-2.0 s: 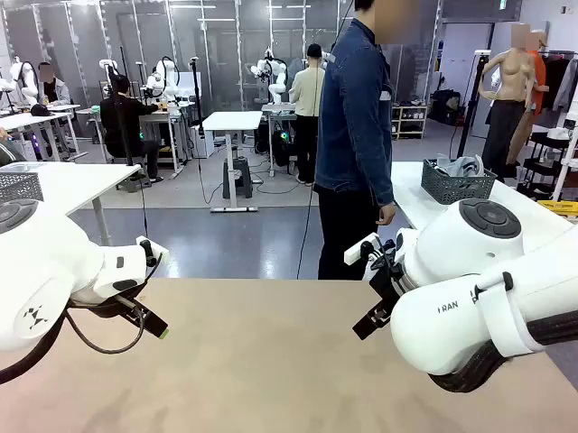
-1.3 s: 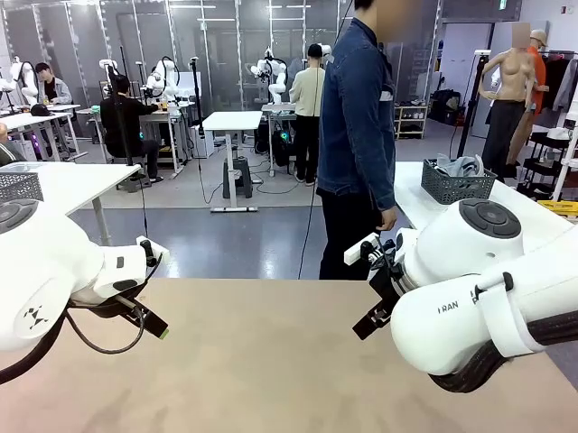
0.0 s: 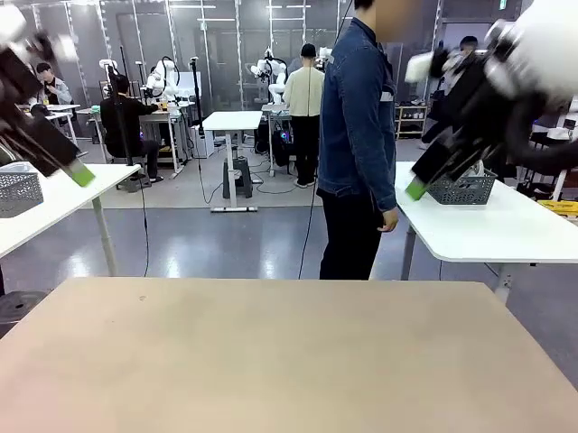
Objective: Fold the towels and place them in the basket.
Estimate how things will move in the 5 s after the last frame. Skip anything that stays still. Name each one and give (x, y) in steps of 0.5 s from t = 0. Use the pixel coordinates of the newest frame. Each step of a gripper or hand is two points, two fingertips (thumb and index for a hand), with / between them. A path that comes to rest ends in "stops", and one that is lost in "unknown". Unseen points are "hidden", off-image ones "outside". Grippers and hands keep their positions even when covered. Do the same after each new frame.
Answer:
dark gray perforated basket: (458, 182) (458, 182) (458, 182) (451, 180) (433, 176) (459, 118) (461, 107) (450, 152) (450, 193) (494, 212) (530, 217)
light green towel: hidden hidden hidden hidden hidden (453, 120) (415, 168) stops
blue-gray towel: (460, 171) (460, 171) (460, 171) (454, 169) (440, 163) (446, 113) (443, 167) stops
light gray towel: (462, 173) (462, 173) (462, 173) (456, 171) (440, 165) hidden hidden hidden hidden hidden hidden
hand on the left: (391, 227)/(378, 230) (392, 226)/(379, 228) (438, 189)/(437, 197) (463, 170)/(466, 179) (450, 161)/(455, 172) (466, 108)/(470, 115) (468, 101)/(472, 108) (462, 144)/(467, 152) (458, 183)/(464, 193) (424, 213)/(431, 223) (303, 245)/(303, 252)
hand on the right: outside outside outside outside outside (428, 105)/(434, 107) (431, 101)/(437, 105) outside outside (465, 183)/(478, 186) (490, 186)/(504, 189)
robot's left gripper: (83, 177)/(52, 167) outside outside outside stops
robot's right gripper: (452, 177)/(416, 191) (564, 147)/(532, 151) outside outside stops

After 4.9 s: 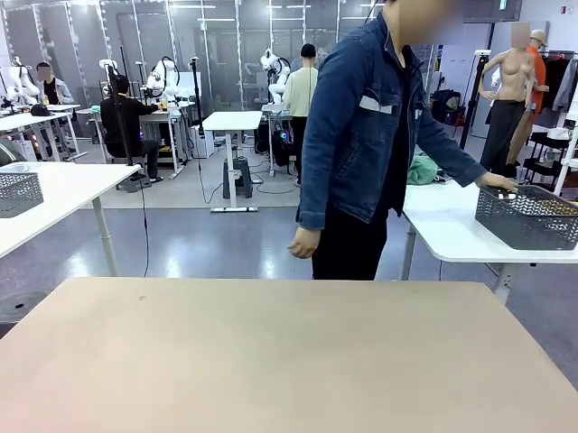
light green towel: (415, 168) (415, 168) (415, 168) (415, 168) (418, 163) (386, 190) (309, 216) (274, 245) (263, 232) (249, 320) (252, 367)
hand on the left: (292, 246)/(294, 254) (347, 239)/(338, 245) (387, 231)/(372, 235) (386, 231)/(372, 235) (362, 236)/(352, 241) (354, 190)/(354, 196) (300, 186)/(298, 195) (237, 212)/(237, 222) (198, 184)/(199, 197) (175, 231)/(170, 250) (193, 294)/(190, 312)
hand on the right: (503, 187)/(517, 190) (439, 185)/(450, 185) (403, 172)/(411, 170) (409, 155)/(416, 153) (423, 147)/(429, 147) (384, 146)/(390, 151) (319, 163)/(317, 169) (309, 202)/(303, 209) (333, 186)/(324, 196) (342, 231)/(333, 245) (335, 289)/(329, 304)

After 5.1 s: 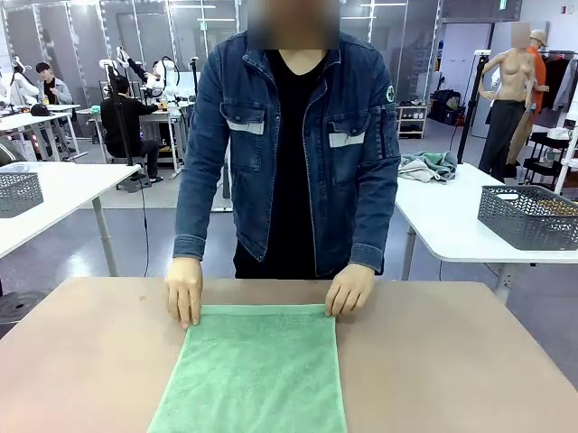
light green towel: (254, 373) (259, 362) stops
dark green towel: (430, 164) (430, 164) (430, 164) (430, 164) (430, 164) (430, 164) (430, 164) (430, 164) (429, 153) (425, 139) (414, 124)
hand on the left: (199, 306)/(196, 324) (206, 298)/(202, 314) (208, 275)/(201, 287) (221, 265)/(214, 275) (242, 267)/(238, 276) (271, 265)/(266, 272) (328, 246)/(316, 250) (355, 231)/(342, 236) (360, 226)/(346, 230) (370, 207)/(360, 211) (415, 137)/(419, 143)
hand on the right: (333, 300)/(328, 315) (333, 297)/(329, 311) (337, 275)/(343, 285) (341, 254)/(350, 262) (344, 237)/(349, 245) (354, 214)/(358, 221) (393, 170)/(404, 169) (395, 155)/(404, 154) (410, 137)/(418, 135) (423, 118)/(431, 115) (417, 104)/(425, 101)
robot's left gripper: outside outside outside outside outside outside outside (17, 295)/(51, 239) (17, 297)/(50, 241) (48, 320)/(82, 266) (117, 386)/(142, 338)
robot's right gripper: outside outside outside outside outside outside (497, 201)/(503, 247) (438, 280)/(457, 338) (436, 282)/(455, 340) (415, 301)/(431, 356) (373, 342)/(380, 393)

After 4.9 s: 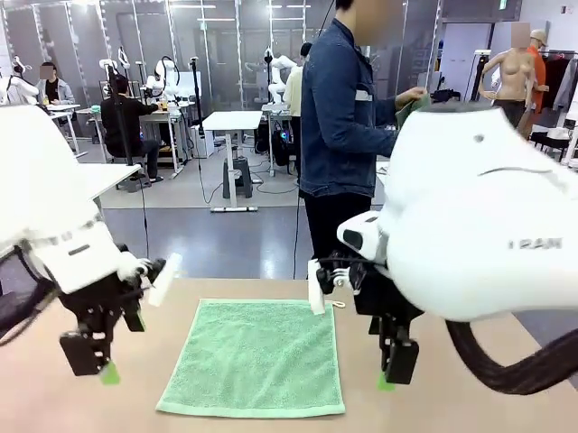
dark green towel: (414, 124) hidden (410, 175) (405, 183) (413, 189) (442, 193) (455, 195) (445, 196) (436, 197) stops
hand on the left: (414, 138)/(418, 144) (418, 133)/(423, 139) (433, 141)/(437, 150) (432, 152)/(434, 163) (435, 161)/(436, 173) (444, 166)/(443, 179) (445, 172)/(442, 186) (434, 180)/(429, 193) (423, 187)/(415, 200) outside outside
hand on the right: (419, 97)/(426, 94) (407, 132)/(418, 130) (413, 132)/(422, 133) (405, 138)/(413, 140) (404, 143)/(411, 145) (413, 147)/(421, 150) (418, 149)/(426, 152) outside outside outside outside
robot's left gripper: (111, 378)/(138, 329) (142, 394)/(161, 347) (155, 412)/(173, 367) (156, 419)/(173, 375) (160, 425)/(175, 382) (160, 429)/(175, 386) (167, 420)/(171, 409) (171, 407)/(172, 407) (172, 407)/(172, 405) (175, 394)/(176, 392) (161, 370)/(162, 368)
robot's right gripper: (378, 335)/(386, 388) (358, 361)/(361, 410) (340, 371)/(340, 418) (337, 389)/outside (336, 393)/outside (334, 386)/(339, 431) (331, 404)/(333, 421) (334, 409)/(334, 410) (333, 405)/(333, 405) (331, 386)/(331, 387) (325, 362)/(325, 362)

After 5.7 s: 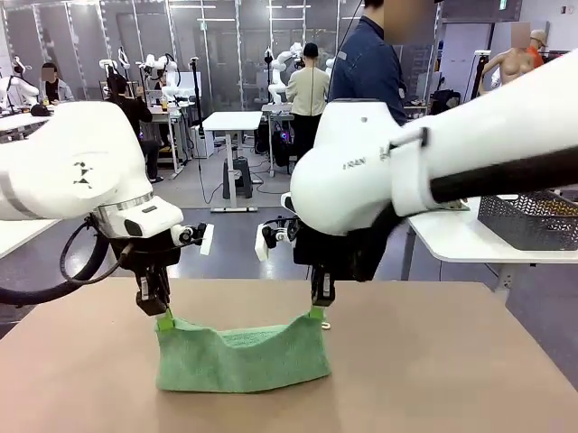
hand on the left: outside (440, 197)/(438, 207) (418, 200)/(410, 210) (408, 206)/(401, 215) (402, 213)/(396, 221) outside outside outside outside outside outside
robot's left gripper: (167, 325)/(167, 324) (163, 319)/(163, 318) (165, 319)/(165, 318) (166, 319)/(166, 318) (171, 334)/(171, 333) (174, 340)/(176, 321) (170, 327)/(173, 306) (169, 331)/(172, 303) (167, 316)/(166, 289) (117, 278)/(105, 253) (2, 198)/outside
robot's right gripper: (315, 313)/(315, 314) (309, 299)/(309, 300) (307, 301)/(307, 302) (306, 302)/(306, 303) (305, 308)/(305, 308) (303, 296)/(305, 316) (304, 286)/(306, 311) (303, 285)/(306, 311) (307, 283)/(303, 308) (332, 293)/(309, 317) (344, 320)/(314, 339)

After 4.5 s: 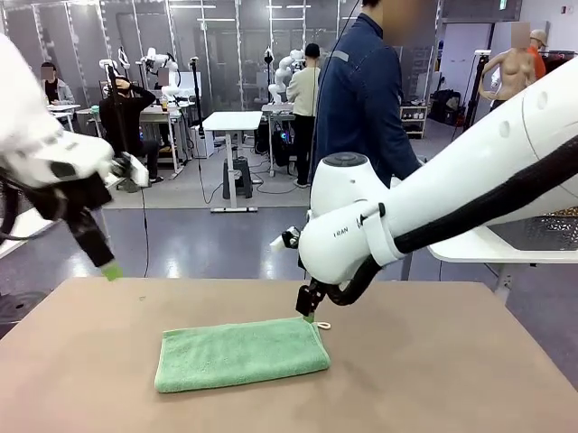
light green towel: (242, 354) (242, 354) (242, 354) (242, 354) (242, 354) (242, 354) (243, 355) (246, 355) (249, 355) (287, 352) (315, 349)
blue-gray towel: (440, 167) (440, 167) (440, 167) (440, 167) (440, 167) (440, 167) (441, 165) (444, 157) (448, 149) (444, 128) (441, 114)
hand on the right: outside outside outside outside outside outside (428, 147)/(436, 146) (434, 141)/(442, 140) (441, 136)/(448, 134) (435, 106)/(442, 103) (430, 85)/(436, 80)
robot's left gripper: (117, 278)/(105, 253) (2, 198)/outside outside outside stops
robot's right gripper: (332, 293)/(309, 317) (344, 320)/(314, 339) (341, 332)/(308, 345) (341, 333)/(307, 346) (342, 336)/(307, 346) (335, 341)/(304, 345) (327, 341)/(304, 344) (311, 344)/(305, 345) (313, 344)/(308, 345) (370, 334)/(364, 335) (353, 301)/(347, 303)

